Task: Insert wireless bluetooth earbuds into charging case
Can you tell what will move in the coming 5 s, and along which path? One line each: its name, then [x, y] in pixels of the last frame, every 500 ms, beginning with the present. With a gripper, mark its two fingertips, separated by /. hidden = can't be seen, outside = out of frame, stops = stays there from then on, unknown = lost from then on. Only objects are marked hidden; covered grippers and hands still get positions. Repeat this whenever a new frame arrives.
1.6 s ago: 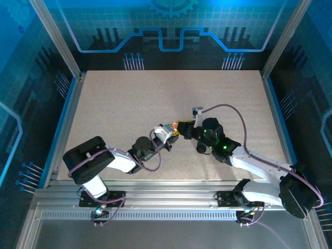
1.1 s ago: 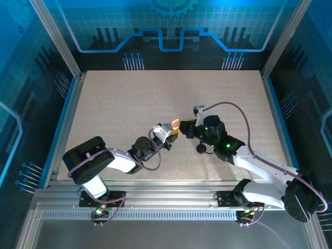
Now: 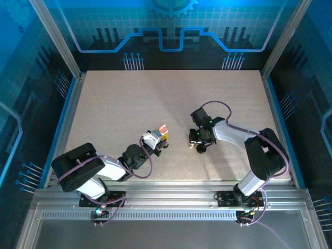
pink charging case: [163, 130] [163, 131] [162, 131] [161, 132] [161, 131] [160, 131] [160, 131] [163, 133] [166, 137] [172, 140] [174, 141]
round black charging case: [201, 149] [201, 149] [201, 149] [201, 149] [200, 151] [202, 154] stops
robot's left gripper: [164, 132]/[166, 134] [164, 132]/[166, 134] [162, 132]/[165, 134] [160, 133]/[163, 135] [160, 133]/[163, 135] [160, 133]/[163, 135] [160, 133]/[163, 135] [160, 133]/[163, 135] [164, 137]/[167, 139] [171, 141]/[173, 144] [174, 142]/[175, 145]
robot's right gripper: [193, 140]/[197, 140] [194, 140]/[199, 141] [191, 136]/[197, 139] [191, 142]/[196, 147] [192, 142]/[196, 147] [192, 143]/[196, 148] [193, 145]/[196, 149] [193, 146]/[196, 149] [194, 139]/[196, 142] [199, 139]/[202, 141] [191, 132]/[195, 132]

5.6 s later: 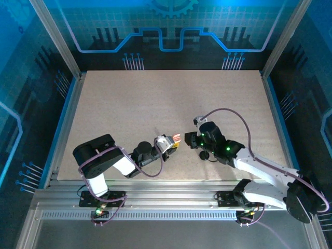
pink charging case: [176, 139] [159, 131] [133, 122] [130, 124] [129, 125] [130, 126] stops
pink earbud: hidden hidden [157, 134] [157, 135] [159, 137] [170, 141] [181, 146] [184, 147] [184, 147] [187, 149] [187, 149]
robot's left gripper: [176, 140]/[178, 143] [158, 132]/[161, 134] [131, 124]/[135, 125] [129, 127]/[132, 128] [129, 127]/[132, 128] [130, 129]/[134, 130] stops
robot's right gripper: [187, 134]/[191, 134] [177, 131]/[181, 130] [159, 128]/[164, 127] [154, 133]/[158, 131] [161, 133]/[163, 133] [182, 145]/[185, 144] [181, 140]/[185, 139] [177, 142]/[181, 141] [180, 144]/[184, 143] [184, 148]/[189, 147] [183, 147]/[189, 145]

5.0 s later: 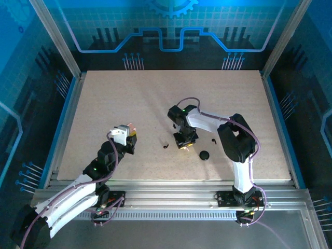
pink charging case: [131, 128] [131, 128] [131, 128] [132, 128] [132, 127] [139, 127] [152, 127] [162, 128] [171, 128] [178, 128] [177, 128]
pink earbud: [187, 149] [188, 149] [188, 149] [189, 149] [189, 150] hidden hidden hidden hidden [181, 129] [179, 129]
robot's left gripper: [131, 131]/[134, 132] [131, 130]/[134, 131] [131, 130]/[134, 131] [131, 130]/[134, 131] [132, 130]/[135, 131] [132, 130]/[135, 131] [143, 131]/[146, 132] [167, 127]/[169, 129] [179, 130]/[181, 133] stops
robot's right gripper: [183, 147]/[189, 145] [184, 147]/[189, 145] [184, 148]/[189, 146] [186, 148]/[190, 147] [186, 149]/[190, 147] [186, 149]/[189, 148] [189, 142]/[192, 141] [187, 125]/[190, 124] [184, 124]/[187, 123] [182, 124]/[185, 122] [181, 124]/[184, 123]

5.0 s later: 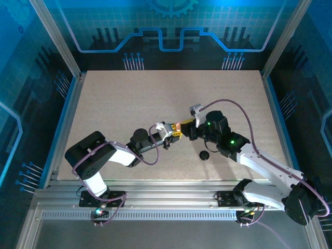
robot's left gripper: [181, 128]/[183, 131] [181, 128]/[183, 131] [181, 128]/[183, 131] [181, 128]/[183, 131] [181, 127]/[183, 130] [180, 129]/[182, 132] [177, 130]/[179, 133] [177, 130]/[178, 133] stops
robot's right gripper: [181, 124]/[184, 123] [181, 124]/[183, 123] [180, 124]/[183, 123] [179, 127]/[183, 125] [181, 127]/[186, 125] [189, 127]/[195, 125] [201, 124]/[207, 123] [210, 118]/[216, 117] [206, 115]/[211, 113] [201, 115]/[206, 112] [199, 117]/[204, 115]

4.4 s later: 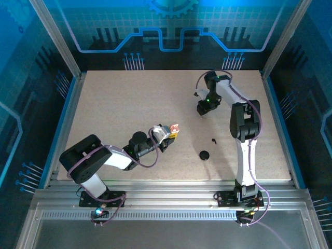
pink charging case: [174, 129] [174, 129] [174, 130] [175, 130] [176, 130] [182, 128] [186, 126] stops
pink earbud: [175, 130] [175, 131] [175, 131] [175, 132] [177, 132] [183, 129] [187, 127] stops
pink earbud: [202, 117] hidden hidden hidden hidden hidden hidden [199, 123] [194, 123] [191, 122] [190, 122]
robot's left gripper: [175, 130]/[177, 133] [174, 130]/[176, 133] [174, 131]/[176, 133] [175, 132]/[176, 134] [176, 129]/[178, 132] [182, 130]/[184, 132] [186, 127]/[188, 130] stops
robot's right gripper: [202, 114]/[206, 112] [199, 117]/[204, 114] [200, 118]/[204, 117] [202, 119]/[205, 117] [204, 118]/[206, 117] [203, 116]/[205, 116] [198, 119]/[200, 119] [199, 117]/[200, 118] [194, 117]/[195, 118] [191, 117]/[193, 118] [191, 118]/[192, 119]

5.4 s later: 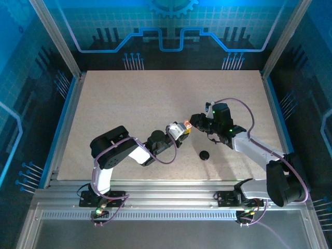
pink charging case: [187, 125] [187, 125] [188, 125] [188, 124] [186, 123] [183, 125] [182, 128] [183, 134] [184, 137] stops
pink earbud: [188, 126] [188, 127] [188, 126] [188, 125] [187, 124] [183, 127] [183, 130] [183, 136] [184, 139] stops
pink earbud: [189, 122] [189, 123] [188, 123] [187, 123] [185, 123] [181, 125] [181, 127] [181, 133] [182, 136] stops
robot's left gripper: [188, 126]/[190, 128] [187, 126]/[190, 129] [188, 126]/[190, 129] [188, 126]/[190, 128] [186, 124]/[189, 126] [183, 126]/[185, 129] [183, 130]/[185, 133] [183, 136]/[185, 139] [184, 139]/[185, 142] stops
robot's right gripper: [191, 119]/[192, 120] [191, 120]/[192, 121] [191, 122]/[192, 123] [193, 122]/[195, 125] [198, 119]/[202, 123] [205, 120]/[212, 122] [204, 123]/[213, 120] [200, 133]/[208, 123] [195, 138]/[201, 124] [193, 140]/[198, 125] [187, 142]/[188, 129]

